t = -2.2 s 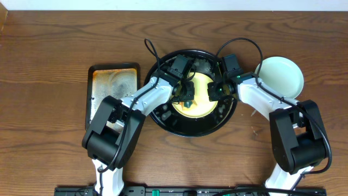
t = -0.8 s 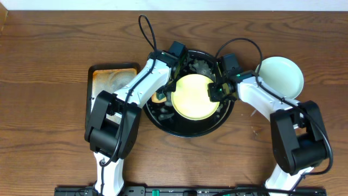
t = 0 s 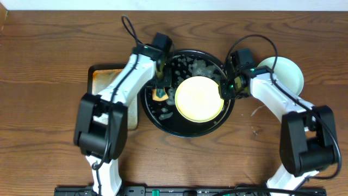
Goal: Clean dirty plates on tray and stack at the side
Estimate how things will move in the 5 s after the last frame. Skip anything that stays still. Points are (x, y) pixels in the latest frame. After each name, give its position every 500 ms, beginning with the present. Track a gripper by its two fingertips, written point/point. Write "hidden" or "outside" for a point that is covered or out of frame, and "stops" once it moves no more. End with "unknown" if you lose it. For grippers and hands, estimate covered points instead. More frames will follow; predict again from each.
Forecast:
yellow plate: (199, 99) (198, 99) (204, 86) (212, 74) (216, 69) (215, 69) stops
robot's right gripper: (220, 93)/(225, 93) (221, 94)/(221, 94) (227, 70)/(227, 70) (227, 62)/(227, 62) (225, 59)/(225, 59) (219, 58)/(219, 58) (219, 58)/(219, 58) (218, 56)/(218, 56) (219, 54)/(219, 54) (219, 54)/(219, 54) (218, 58)/(218, 58)

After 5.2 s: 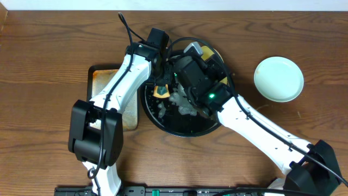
yellow plate: (213, 68) (216, 68) (234, 63) (266, 72) (280, 79) stops
green and yellow sponge: (162, 90) (162, 90) (162, 90) (162, 90) (161, 91) (133, 90) (116, 93) (118, 98) (119, 102) stops
robot's left gripper: (161, 81)/(163, 82) (161, 81)/(163, 81) (161, 81)/(163, 81) (161, 81)/(163, 81) (161, 81)/(163, 81) (137, 77)/(139, 77) (102, 90)/(105, 90) (96, 97)/(117, 94) (65, 90)/(95, 84) (59, 95)/(91, 88) (59, 94)/(92, 88)
robot's right gripper: (218, 58)/(218, 58) (224, 57)/(224, 57) (229, 55)/(229, 55) (290, 55)/(290, 55) (288, 65)/(289, 66) (270, 60)/(284, 60) (264, 67)/(278, 67) (261, 67)/(273, 67) (252, 79)/(279, 71) (249, 93)/(275, 87) (254, 104)/(284, 91)

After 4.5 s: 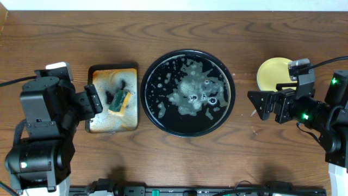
robot's left gripper: (59, 95)/(91, 88) (59, 94)/(92, 88) (59, 95)/(92, 88) (59, 95)/(92, 88) (59, 95)/(92, 88) (59, 95)/(92, 88) (59, 95)/(92, 88) (53, 87)/(88, 80) (74, 106)/(103, 101) (88, 109)/(114, 106) (96, 113)/(121, 110)
robot's right gripper: (249, 93)/(275, 87) (255, 105)/(287, 91) (251, 123)/(283, 108) (242, 123)/(271, 112) (238, 120)/(266, 108) (234, 122)/(262, 109) stops

